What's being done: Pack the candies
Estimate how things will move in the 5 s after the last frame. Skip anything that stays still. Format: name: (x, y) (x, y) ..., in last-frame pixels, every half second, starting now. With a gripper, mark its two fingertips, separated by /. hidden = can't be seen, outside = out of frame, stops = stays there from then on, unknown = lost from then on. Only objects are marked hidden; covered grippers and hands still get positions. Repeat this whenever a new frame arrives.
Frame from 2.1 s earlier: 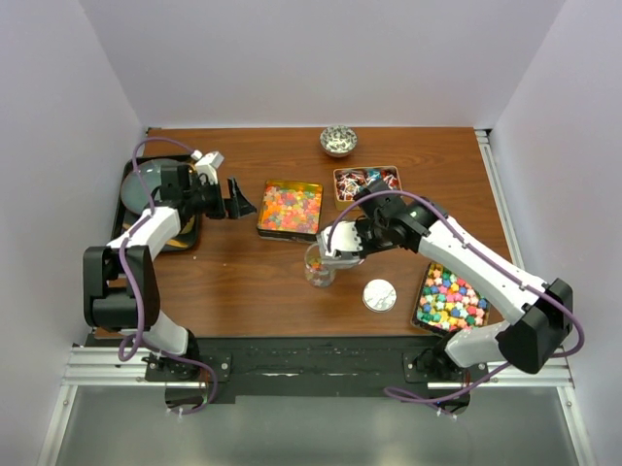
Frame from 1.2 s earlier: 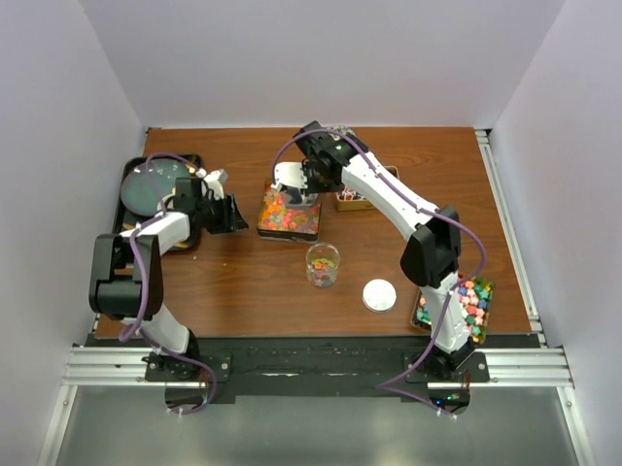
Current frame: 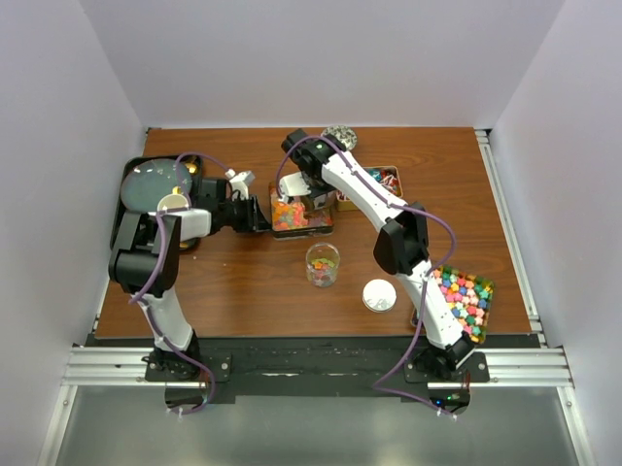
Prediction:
metal scoop: (318, 198) (320, 197) (319, 198) (313, 205) (311, 209) (302, 213) (289, 212) (289, 215) (296, 205) (315, 214) (334, 225)
square tin of gummy candies: (301, 208) (302, 208) (304, 208) (305, 209) (302, 209) (294, 210) (283, 210) stops
gold tin of lollipops: (368, 187) (368, 187) (369, 187) (369, 187) (368, 189) (356, 201) (348, 209) (346, 211) stops
robot's left gripper: (265, 228)/(271, 228) (268, 226)/(274, 225) (273, 231)/(278, 231) (276, 233)/(281, 232) (276, 233)/(281, 232) (255, 235)/(265, 234) (252, 237)/(263, 237) (242, 230)/(255, 233) (228, 218)/(244, 220) (228, 217)/(244, 219) (235, 218)/(248, 219)
robot's right gripper: (343, 183)/(341, 177) (346, 182)/(344, 176) (350, 185)/(349, 179) (338, 196)/(336, 191) (340, 207)/(339, 202) (330, 225)/(332, 220) (315, 226)/(316, 221) (313, 229)/(315, 224) (318, 227)/(320, 222) (337, 207)/(339, 201) (367, 239)/(368, 232)

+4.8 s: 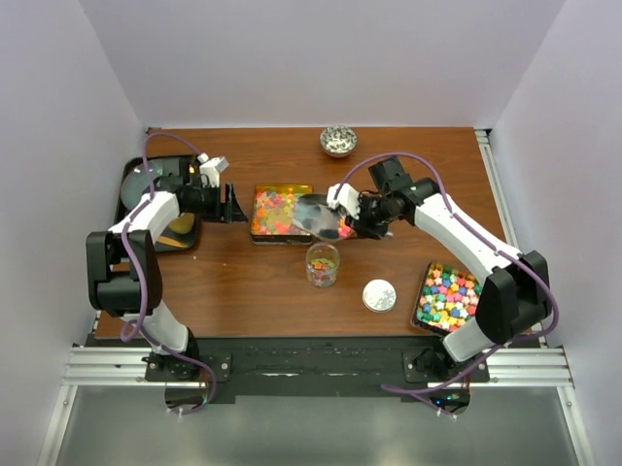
metal scoop: (328, 219) (345, 229) (348, 236) (352, 239) (354, 238) (346, 226) (342, 194) (358, 193) (353, 198) (340, 202) (329, 206)
square tin of gummy candies: (283, 214) (283, 214) (283, 214) (283, 214) (283, 214) (283, 214) (273, 212) (249, 209) (243, 209) stops
robot's left gripper: (233, 219)/(247, 220) (237, 216)/(250, 216) (236, 217)/(249, 217) (240, 215)/(254, 215) (244, 215)/(258, 215) (248, 216)/(262, 215) (244, 209)/(252, 208) (216, 201)/(227, 198) (263, 175)/(268, 175) (290, 194)/(292, 190) (304, 201)/(304, 197)
robot's right gripper: (359, 235)/(360, 229) (384, 235)/(384, 228) (386, 237)/(384, 230) (391, 228)/(389, 221) (392, 218)/(389, 212) (388, 212)/(384, 206) (391, 192)/(390, 185) (405, 199)/(405, 192) (399, 206)/(399, 199) (380, 198)/(381, 191) (360, 201)/(361, 194)

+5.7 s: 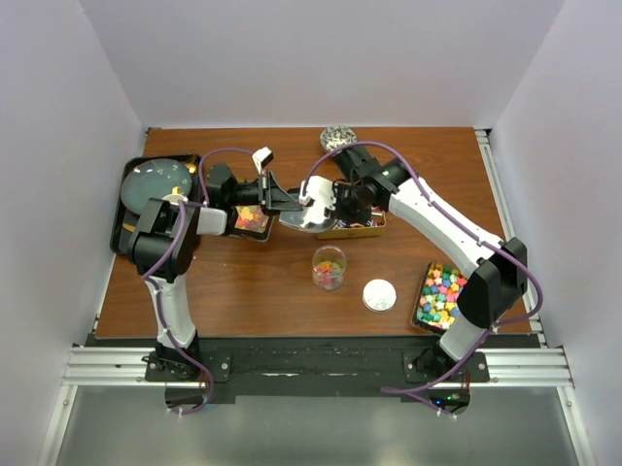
metal scoop: (313, 212) (314, 212) (313, 214) (312, 216) (310, 218) (315, 212) (359, 181) (384, 188) (386, 204) (380, 205) (371, 208)
robot's left gripper: (302, 207)/(302, 207) (300, 210)/(300, 210) (299, 214)/(299, 214) (299, 216)/(299, 216) (296, 218)/(296, 218) (296, 216)/(296, 214) (286, 213)/(291, 210) (286, 222)/(295, 221) (289, 222)/(298, 221) (299, 237)/(308, 236) (311, 238)/(318, 237)
robot's right gripper: (349, 220)/(350, 213) (347, 225)/(352, 200) (345, 226)/(349, 204) (340, 235)/(344, 217) (337, 237)/(341, 221) (339, 227)/(341, 222) (390, 189)/(391, 183) (414, 182)/(413, 177) (409, 195)/(408, 189) (407, 196)/(405, 190) (396, 208)/(396, 202)

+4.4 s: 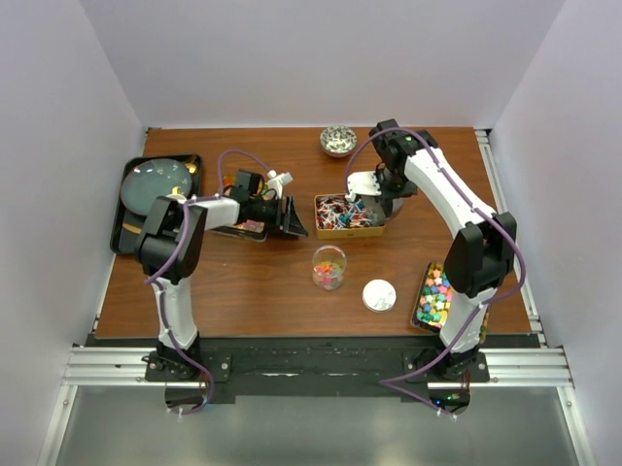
metal scoop: (383, 205) (373, 207) (365, 213) (358, 220) (351, 220) (346, 217) (343, 208) (351, 216) (360, 231) (363, 232) (361, 225)
robot's left gripper: (298, 235)/(307, 234) (306, 238)/(313, 237) (315, 238)/(321, 237) (314, 238)/(320, 237) (312, 238)/(318, 237) (304, 237)/(310, 236) (297, 240)/(304, 240) (295, 232)/(303, 233) (293, 225)/(303, 227) (294, 223)/(303, 224) (295, 220)/(304, 221)
robot's right gripper: (408, 194)/(407, 188) (400, 206)/(400, 200) (385, 215)/(386, 210) (383, 232)/(385, 227) (380, 230)/(382, 225) (378, 228)/(379, 222) (379, 225)/(381, 219) (391, 224)/(392, 218) (401, 222)/(400, 216) (402, 218)/(399, 212) (400, 212)/(397, 207)

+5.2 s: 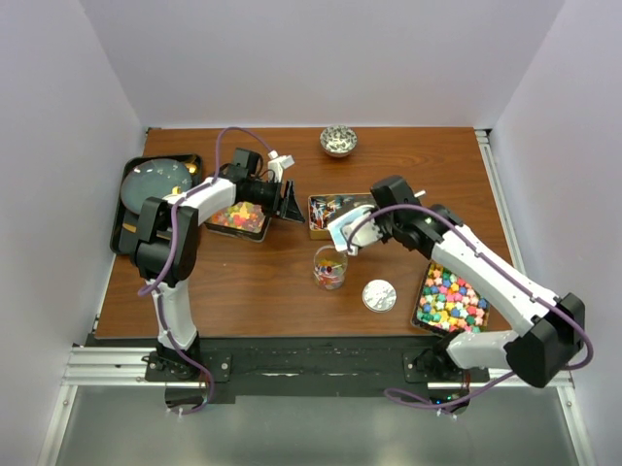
metal scoop: (360, 222) (369, 213) (370, 204) (370, 204) (357, 202) (349, 204) (343, 207) (338, 211) (337, 214) (337, 218) (337, 220)
gold tin of lollipops: (342, 216) (342, 216) (342, 216) (342, 215) (340, 212) (336, 210) (332, 208) (331, 210) (329, 213) (327, 218) (326, 220)
robot's left gripper: (295, 220)/(304, 221) (298, 222)/(299, 222) (299, 230)/(299, 230) (302, 237)/(302, 237) (307, 238)/(307, 238) (307, 238)/(307, 238) (307, 240)/(307, 240) (306, 240)/(306, 240) stops
robot's right gripper: (400, 203)/(397, 197) (409, 197)/(407, 191) (407, 180)/(404, 175) (403, 183)/(399, 178) (385, 182)/(382, 177) (383, 194)/(381, 188) (375, 204)/(375, 198) (373, 217)/(373, 211) (369, 219)/(370, 213) (362, 226)/(363, 220) (359, 230)/(361, 225)

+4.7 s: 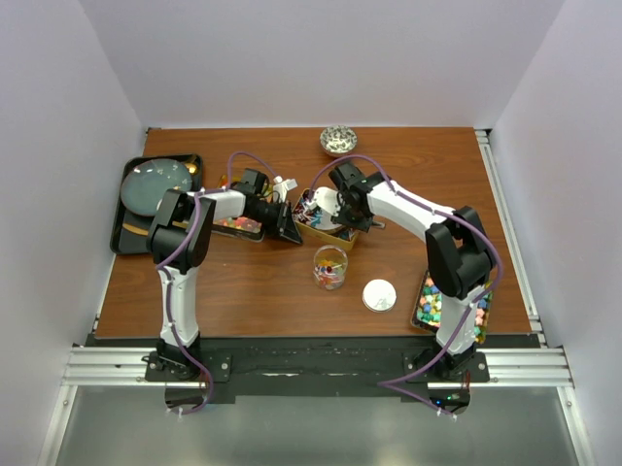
metal scoop: (336, 219) (337, 221) (332, 225) (328, 221) (334, 213) (344, 208) (355, 220) (355, 239) (364, 221) (373, 204) (430, 175)
robot's left gripper: (302, 242)/(302, 242) (302, 242)/(302, 242) (300, 243)/(300, 243) (299, 246)/(299, 246) (294, 243)/(297, 244) (291, 244)/(295, 246) (288, 237)/(293, 239) (288, 235)/(294, 237) (289, 233)/(295, 235) (294, 221)/(300, 222) (340, 210)/(346, 214)
robot's right gripper: (361, 229)/(362, 223) (359, 233)/(361, 228) (358, 240)/(360, 235) (356, 237)/(358, 232) (365, 238)/(367, 233) (374, 228)/(377, 223) (393, 227)/(394, 220) (393, 232)/(392, 226) (399, 227)/(396, 221) (407, 220)/(405, 213) (465, 205)/(471, 200)

